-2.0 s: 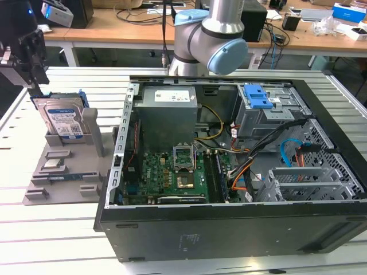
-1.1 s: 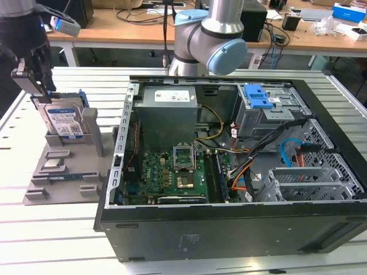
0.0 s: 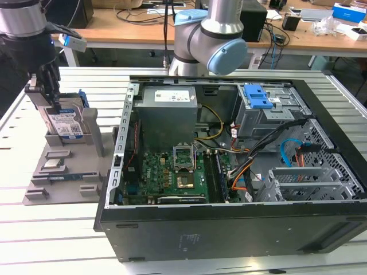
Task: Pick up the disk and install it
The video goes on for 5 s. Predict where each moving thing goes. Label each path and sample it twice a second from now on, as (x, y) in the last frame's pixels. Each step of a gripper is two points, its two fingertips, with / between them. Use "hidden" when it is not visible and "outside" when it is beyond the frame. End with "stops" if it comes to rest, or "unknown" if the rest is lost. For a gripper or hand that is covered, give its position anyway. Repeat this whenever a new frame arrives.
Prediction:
hard disk in blue caddy: (64, 117) (64, 117) (64, 116) (64, 116) (64, 116) (64, 116) (63, 115) (63, 113) (62, 111) (61, 109) (58, 103)
gripper: (58, 101)/(55, 112) (59, 103)/(56, 114) (60, 103)/(57, 114) (60, 104)/(57, 114) (59, 105)/(57, 113) (60, 105)/(57, 113) (59, 105)/(57, 113) (59, 103)/(57, 111) (59, 101)/(57, 108) (58, 96)/(55, 103) (56, 89)/(54, 96)

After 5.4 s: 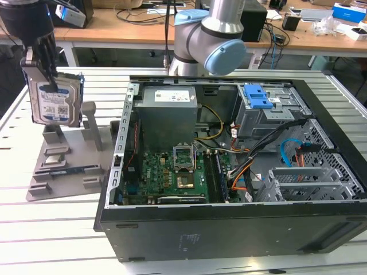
hard disk in blue caddy: (56, 99) (54, 89) (50, 78) (46, 66) (43, 54) (36, 34) (31, 23) (29, 18) (33, 19) (43, 19) (60, 19)
gripper: (55, 84)/(53, 91) (54, 75)/(52, 82) (50, 61)/(48, 68) (47, 49)/(44, 55) (42, 35)/(39, 41) (34, 10)/(30, 16) outside outside outside outside outside

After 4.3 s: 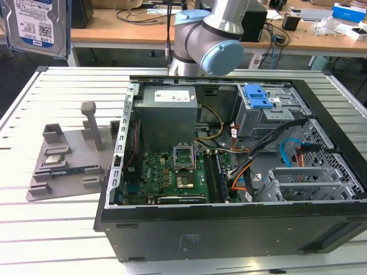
hard disk in blue caddy: (36, 19) (53, 19) (71, 19) (89, 19) (105, 19) (114, 20) (123, 20) (135, 20) (147, 21) (155, 21) (163, 21)
gripper: outside outside outside outside outside outside outside outside outside/(150, 0) outside/(161, 1) outside/(170, 1)

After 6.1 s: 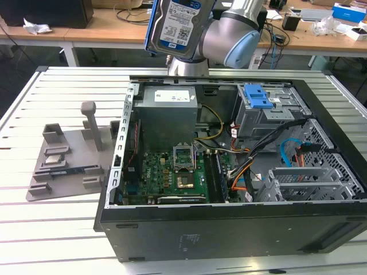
hard disk in blue caddy: (179, 22) (188, 22) (196, 22) (203, 23) (212, 24) (221, 24) (222, 24) (223, 25) (225, 25) stops
gripper: outside/(186, 2) outside/(194, 2) outside/(203, 2) outside/(209, 2) outside/(221, 3) outside/(228, 3) outside/(231, 3) outside/(231, 3) outside/(232, 5) stops

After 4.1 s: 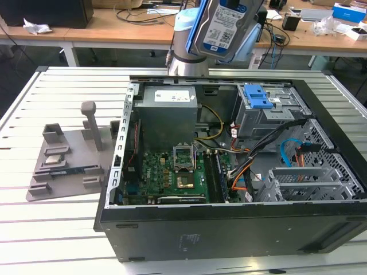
hard disk in blue caddy: (225, 25) (225, 26) (225, 27) (225, 27) (226, 27) (226, 28) (227, 30) (228, 30) stops
gripper: (228, 0)/(232, 5) (228, 1)/(233, 6) (229, 2)/(232, 6) (229, 2)/(232, 6) (229, 2)/(232, 7) (230, 3)/(233, 8) (230, 4)/(234, 9) (231, 5)/(234, 10) stops

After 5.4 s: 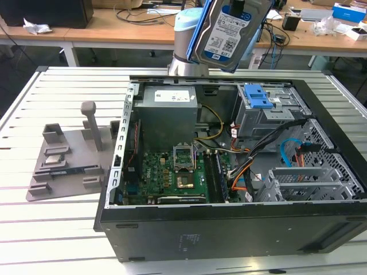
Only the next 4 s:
hard disk in blue caddy: (229, 33) (230, 34) (230, 35) (231, 36) (231, 37) (232, 39) (233, 40) stops
gripper: (232, 7)/(236, 12) (233, 8)/(236, 13) (233, 9)/(237, 14) (234, 10)/(237, 15) (235, 11)/(238, 17) (235, 12)/(239, 18) (236, 14)/(240, 20) (237, 15)/(241, 21) (238, 16)/(242, 22)

